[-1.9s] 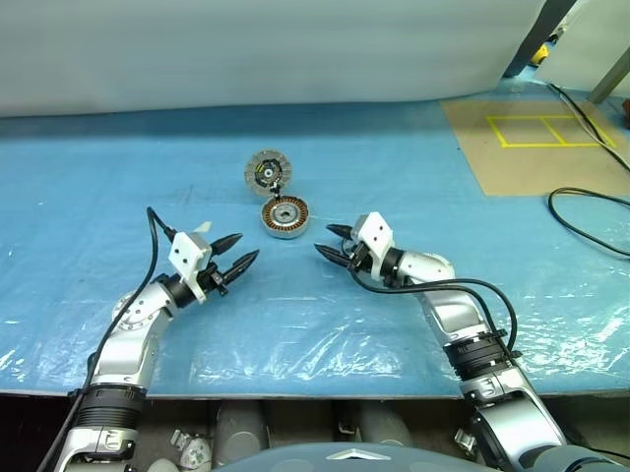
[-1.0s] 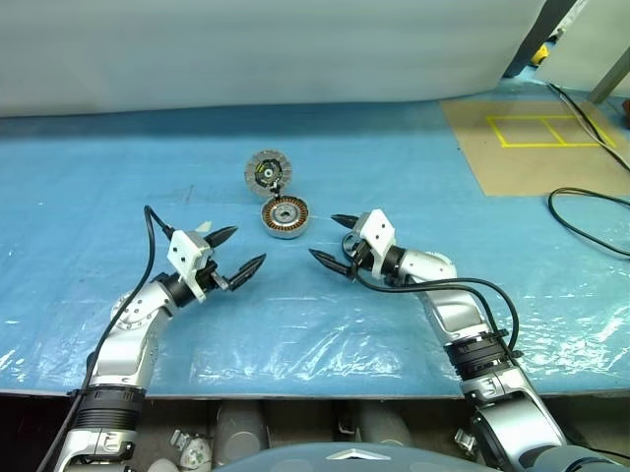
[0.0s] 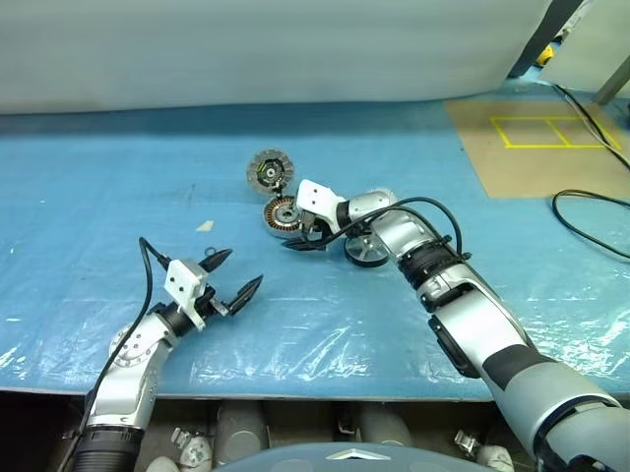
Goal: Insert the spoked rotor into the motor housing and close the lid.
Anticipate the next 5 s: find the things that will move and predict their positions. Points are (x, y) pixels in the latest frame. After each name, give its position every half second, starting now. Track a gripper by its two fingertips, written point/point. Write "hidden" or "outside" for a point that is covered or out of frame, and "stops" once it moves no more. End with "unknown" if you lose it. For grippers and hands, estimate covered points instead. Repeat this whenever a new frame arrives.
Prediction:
motor housing with copper coils: (285, 216) (285, 216) (281, 238) (277, 264) stops
round metal motor lid: (268, 172) (268, 172) (261, 193) (254, 218) (253, 221) (255, 218) stops
small dark ring washer: (210, 253) (210, 253) hidden hidden hidden (210, 253) (210, 253) (210, 253) (211, 253) (235, 244) (263, 256)
left gripper: (232, 249)/(263, 274) (230, 246)/(262, 272) (228, 247)/(261, 272) (227, 248)/(259, 273) (209, 248)/(243, 272) (186, 249)/(221, 269) (185, 245)/(218, 261) (200, 244)/(228, 258) (211, 248)/(227, 256) (233, 240)/(242, 246) (260, 252)/(267, 261)
right gripper: (294, 207)/(282, 244) (286, 209)/(280, 245) (281, 229)/(277, 264) (276, 253)/(274, 287) (278, 250)/(278, 289) (282, 237)/(281, 282) (303, 223)/(290, 263) (316, 229)/(300, 267) (322, 230)/(305, 268) (323, 233)/(305, 269) (328, 231)/(310, 268)

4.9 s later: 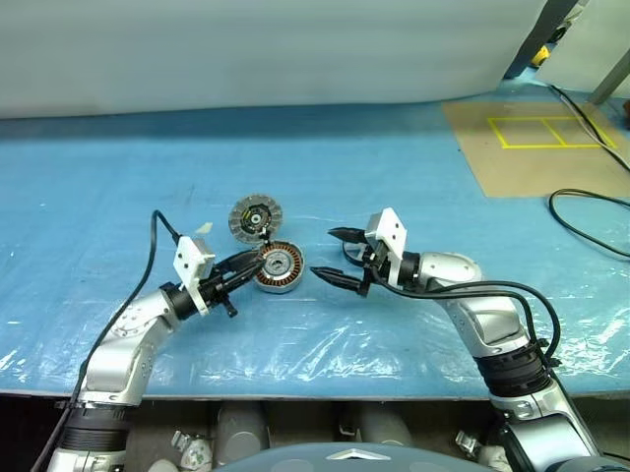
small dark ring washer: (262, 255) (270, 262) (277, 255) (283, 252) (282, 256) (279, 260) stops
left gripper: (259, 251)/(266, 260) (266, 256)/(273, 266) (275, 248)/(281, 258) (282, 244)/(288, 253) (283, 244)/(290, 255) (274, 233)/(286, 250) (273, 234)/(281, 244) (279, 243)/(282, 248) (282, 249)/(285, 255) (277, 246)/(280, 251) (274, 248)/(277, 252)
right gripper: (328, 231)/(310, 268) (328, 232)/(308, 267) (326, 233)/(306, 267) (325, 233)/(305, 267) (326, 232)/(306, 266) (323, 230)/(303, 264) (316, 225)/(296, 259) stops

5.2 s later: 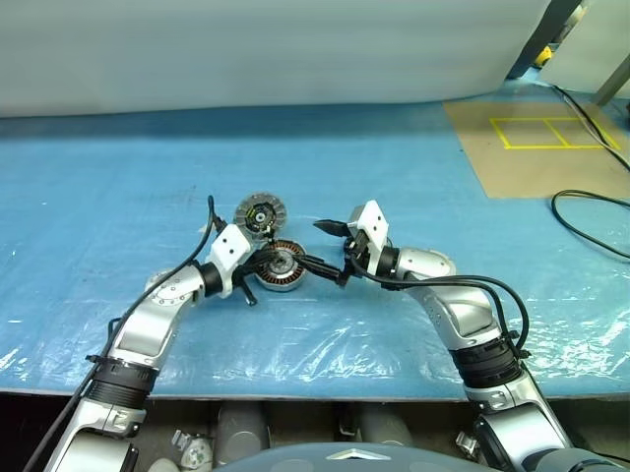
spoked rotor: (366, 247) (366, 247) (366, 247) (366, 247) (366, 247) (366, 247) (366, 247) (365, 248) (364, 244) (349, 240) (289, 226)
left gripper: (276, 251)/(279, 256) (276, 245)/(279, 249) (283, 249)/(286, 254) (267, 246)/(271, 250) (273, 256)/(276, 260) (280, 263)/(283, 267) (285, 265)/(288, 269) (285, 265)/(288, 269) (285, 263)/(288, 267) (275, 261)/(278, 264) (247, 265)/(250, 268)
right gripper: (313, 223)/(292, 256) (313, 223)/(292, 256) (312, 224)/(291, 257) (327, 217)/(307, 251) (359, 222)/(349, 256) (373, 219)/(369, 243) (367, 220)/(368, 244) (359, 228)/(364, 252) (361, 230)/(364, 249) (349, 228)/(350, 245) (290, 215)/(291, 232)

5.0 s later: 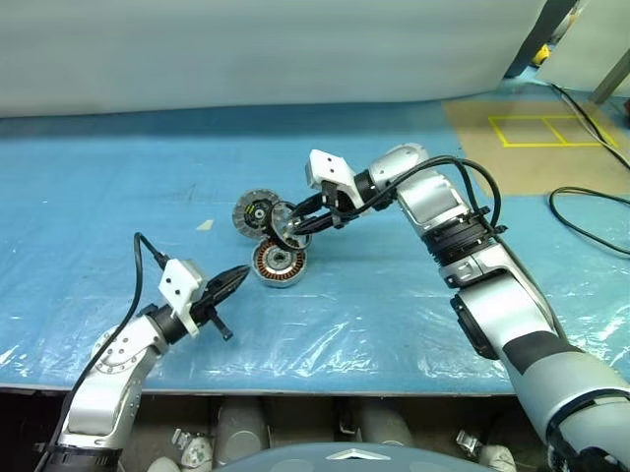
round metal motor lid: (258, 214) (258, 214) (258, 214) (258, 214) (258, 214) (258, 214) (258, 214) (258, 214) (258, 214) (266, 213) (275, 221)
spoked rotor: (289, 226) (276, 239) (282, 251) (279, 255) (277, 259) (278, 260) (277, 260) (277, 260) (278, 260) (284, 260) (287, 260)
left gripper: (247, 265)/(250, 268) (245, 262)/(248, 265) (245, 264)/(248, 266) (246, 261)/(249, 264) (247, 259)/(250, 262) (246, 258)/(249, 262) (244, 260)/(247, 264) (234, 257)/(237, 260) (220, 253)/(223, 256) (246, 213)/(249, 217) (268, 201)/(271, 206)
right gripper: (290, 215)/(291, 232) (279, 227)/(280, 244) (282, 239)/(283, 255) (284, 236)/(284, 260) (286, 232)/(285, 265) (272, 225)/(271, 238) (270, 250)/(269, 256) (271, 246)/(270, 252) (274, 242)/(273, 247) (286, 249)/(285, 253) (299, 239)/(298, 243)

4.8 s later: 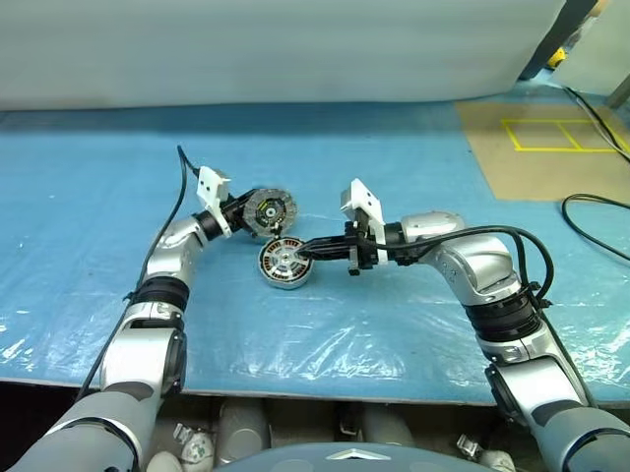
round metal motor lid: (270, 212) (282, 234) (289, 249) (287, 256) (283, 257) (278, 259) stops
left gripper: (257, 190)/(261, 194) (285, 218)/(287, 223) (284, 237)/(287, 241) (261, 250)/(264, 254) (246, 259)/(249, 263) (244, 263)/(247, 266) (237, 268)/(240, 272) (238, 268)/(241, 272) (244, 265)/(246, 268) (248, 262)/(251, 265) (251, 258)/(254, 262)
right gripper: (297, 249)/(296, 253) (302, 225)/(301, 229) (290, 227)/(289, 231) (286, 226)/(277, 244) (282, 232)/(270, 260) (275, 238)/(265, 266) (272, 240)/(263, 270) (274, 240)/(264, 270) (276, 238)/(266, 268) (276, 236)/(265, 265) (274, 236)/(263, 264)

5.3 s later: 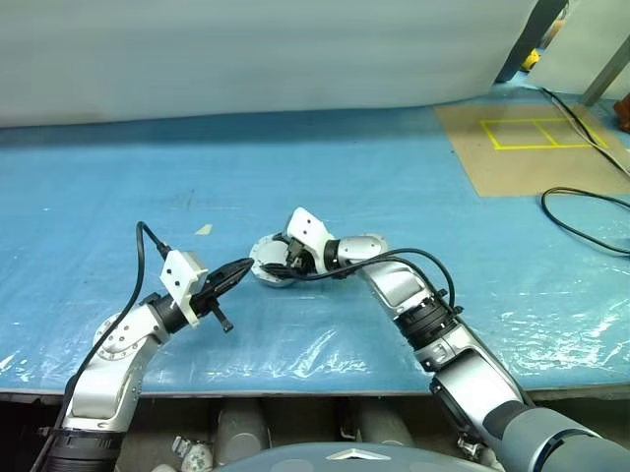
round metal motor lid: (276, 258) (280, 257) (279, 257) (276, 260) (274, 261) (276, 263) (271, 264) (274, 263) (279, 261) (287, 262) (287, 263)
left gripper: (251, 258)/(254, 262) (252, 256)/(255, 260) (254, 256)/(256, 260) (253, 257)/(256, 261) (239, 258)/(242, 262) (225, 256)/(228, 259) (230, 255)/(233, 259) (234, 257)/(237, 261) (237, 260)/(240, 263) (240, 260)/(243, 264) (242, 260)/(245, 264)
right gripper: (272, 238)/(261, 266) (275, 236)/(265, 265) (274, 236)/(264, 265) (271, 240)/(260, 270) (270, 241)/(260, 272) (271, 243)/(261, 274) (267, 243)/(255, 272) (269, 244)/(258, 275) (274, 242)/(262, 271) (282, 241)/(271, 270) (285, 242)/(271, 267)

